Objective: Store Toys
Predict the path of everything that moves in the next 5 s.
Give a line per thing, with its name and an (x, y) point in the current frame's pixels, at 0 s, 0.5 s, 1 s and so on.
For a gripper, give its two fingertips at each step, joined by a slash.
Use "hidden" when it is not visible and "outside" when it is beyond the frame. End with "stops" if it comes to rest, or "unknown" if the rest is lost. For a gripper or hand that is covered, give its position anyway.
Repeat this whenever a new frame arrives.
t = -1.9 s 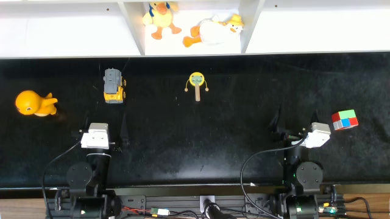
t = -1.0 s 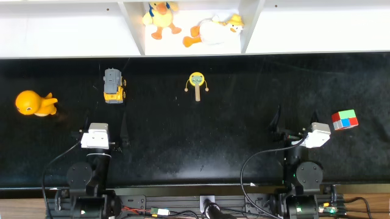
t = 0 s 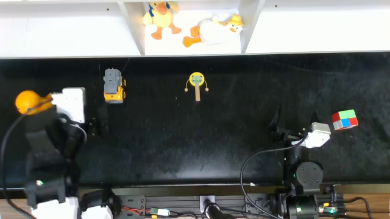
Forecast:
orange dinosaur toy: (36, 103) (36, 103) (36, 103) (36, 103) (36, 103) (35, 103) (30, 98) (30, 73) (30, 49) (27, 37) (25, 33)
robot's left gripper: (70, 103)/(105, 103) (35, 114)/(70, 111) (9, 121)/(44, 115) (5, 115)/(39, 109) (9, 107)/(42, 103) (19, 106)/(34, 104) (20, 98)/(24, 98) (9, 57)/(13, 57) (17, 46)/(20, 46) (16, 38)/(20, 37) (16, 38)/(21, 36)

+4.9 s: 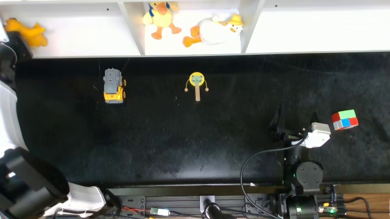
robot's left gripper: (13, 36)/(18, 35) (18, 38)/(23, 36) (22, 33)/(28, 31) (10, 35)/(42, 27) (15, 40)/(47, 32) (21, 77)/(55, 67) (87, 102)/(118, 102) (97, 94)/(126, 94) (98, 92)/(126, 92) (106, 91)/(117, 91) (103, 97)/(116, 97)

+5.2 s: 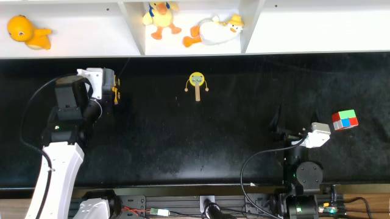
grey and yellow toy truck: (108, 86) (102, 55) (104, 33) stops
robot's left gripper: (99, 94)/(112, 94) (93, 62)/(107, 62) (92, 39)/(111, 39) (85, 64)/(116, 64) (76, 90)/(111, 89) (88, 111)/(122, 114) stops
robot's right gripper: (282, 106)/(315, 112) (282, 106)/(315, 112) (282, 106)/(315, 112) (282, 106)/(315, 112) (282, 106)/(315, 112) (282, 106)/(315, 112) (282, 106)/(315, 112) (282, 106)/(315, 112) (247, 111)/(280, 113) (212, 105)/(243, 105) (193, 97)/(222, 96)

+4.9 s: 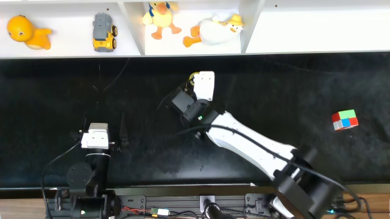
yellow rattle drum: (197, 85) hidden hidden hidden hidden hidden hidden (280, 74) (274, 35) (273, 30) (273, 29)
robot's right gripper: (194, 96)/(223, 96) (190, 101)/(218, 100) (186, 101)/(213, 99) (188, 100)/(216, 97) (190, 99)/(210, 96) (197, 96)/(199, 96) (239, 114)/(242, 114) (285, 81)/(288, 81) (274, 46)/(277, 45) (264, 43)/(281, 39) (272, 76)/(305, 72)

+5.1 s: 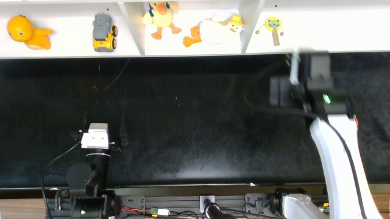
multicoloured puzzle cube: (345, 120) hidden hidden (345, 120) (345, 120) (345, 120) (345, 120) (342, 119) (341, 102) (346, 60) (337, 47)
robot's right gripper: (281, 93)/(315, 91) (319, 125)/(355, 135) (312, 103)/(343, 107) (353, 144)/(384, 141) (345, 127)/(373, 122) (336, 123)/(363, 120) (333, 125)/(359, 122) (337, 121)/(351, 120) (333, 106)/(347, 103) (341, 51)/(358, 46) (329, 36)/(344, 32)

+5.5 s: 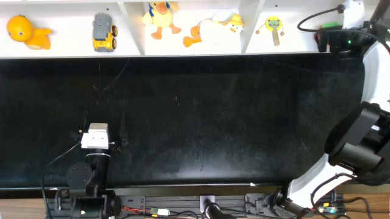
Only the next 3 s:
robot's right gripper: (317, 39)/(346, 32) (319, 72)/(352, 71) (271, 78)/(303, 79) (274, 104)/(305, 109) (279, 106)/(311, 111) (279, 106)/(311, 111) (270, 109)/(304, 109)

